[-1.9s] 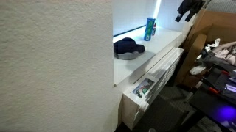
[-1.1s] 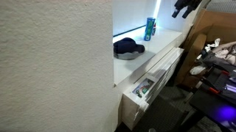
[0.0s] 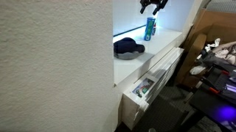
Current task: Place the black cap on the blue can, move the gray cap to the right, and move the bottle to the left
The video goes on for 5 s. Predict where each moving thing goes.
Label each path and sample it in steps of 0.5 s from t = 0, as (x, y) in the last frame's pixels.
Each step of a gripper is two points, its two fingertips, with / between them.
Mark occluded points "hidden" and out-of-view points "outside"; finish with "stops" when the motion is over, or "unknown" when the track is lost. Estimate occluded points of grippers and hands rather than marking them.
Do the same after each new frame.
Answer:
black cap: (128, 46) (128, 46) (128, 46) (128, 46) (128, 46) (128, 46) (128, 46) (128, 45) (128, 43) (129, 41) (134, 22)
gripper: (153, 14)/(141, 13) (151, 37)/(140, 37) (140, 30)/(129, 27) (139, 32)/(128, 28) (138, 38)/(127, 35) (140, 42)/(129, 40) (138, 44)/(127, 42) (137, 45)/(128, 43) (134, 45)/(131, 44) (134, 42)/(134, 42) (140, 16)/(139, 16)

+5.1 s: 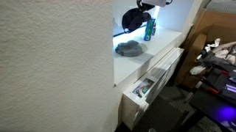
black cap: (135, 19) (144, 3) (152, 6) (156, 16) (158, 27) (160, 38) (159, 38) stops
gripper: (141, 13)/(140, 13) outside (159, 1)/(159, 1) (163, 4)/(162, 4) (164, 6)/(162, 4) (164, 6)/(162, 4) (164, 17)/(157, 11) (164, 17)/(156, 11) (157, 21)/(148, 14) (141, 25)/(134, 18) (148, 18)/(143, 10)

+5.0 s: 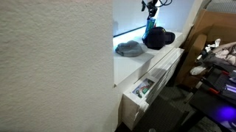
gripper: (148, 18)/(143, 10) (161, 16)/(157, 9) (156, 21)/(153, 14) (157, 23)/(154, 17) (166, 21)/(162, 16) (157, 24)/(153, 19) (157, 27)/(153, 22) (161, 29)/(157, 24) (161, 33)/(157, 29) stops

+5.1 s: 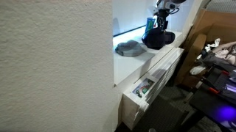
black cap: (157, 38) (157, 37) (147, 20) (149, 15) (152, 10) (155, 6) (164, 8) (170, 10) (160, 7) (150, 2) (151, 5)
gripper: (162, 33)/(158, 29) (160, 33)/(159, 31) (153, 11)/(153, 11) outside outside outside outside outside outside outside outside

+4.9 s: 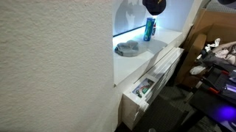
black cap: (154, 3) (143, 11) (134, 10) (137, 7) (149, 4) (162, 1) (156, 4) (147, 11) (142, 14) stops
blue can: (149, 29) (149, 29) (149, 29) (151, 29) (154, 29) (164, 38) (166, 41) (169, 44) (171, 56) (173, 74) (174, 93)
gripper: outside outside outside outside outside outside outside outside (144, 4)/(142, 5) (143, 7)/(142, 8) (144, 2)/(143, 2)

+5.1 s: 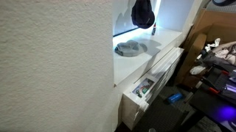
black cap: (143, 14) (144, 23) (145, 31) (145, 37) stops
gripper: (147, 2)/(146, 2) (150, 6)/(148, 5) (151, 6)/(148, 6) (153, 12)/(142, 14) (137, 27)/(126, 29) (135, 32)/(125, 33) (130, 36)/(123, 34) (131, 38)/(125, 35) (133, 43)/(126, 41) (132, 43)/(126, 41) (131, 43)/(128, 42)

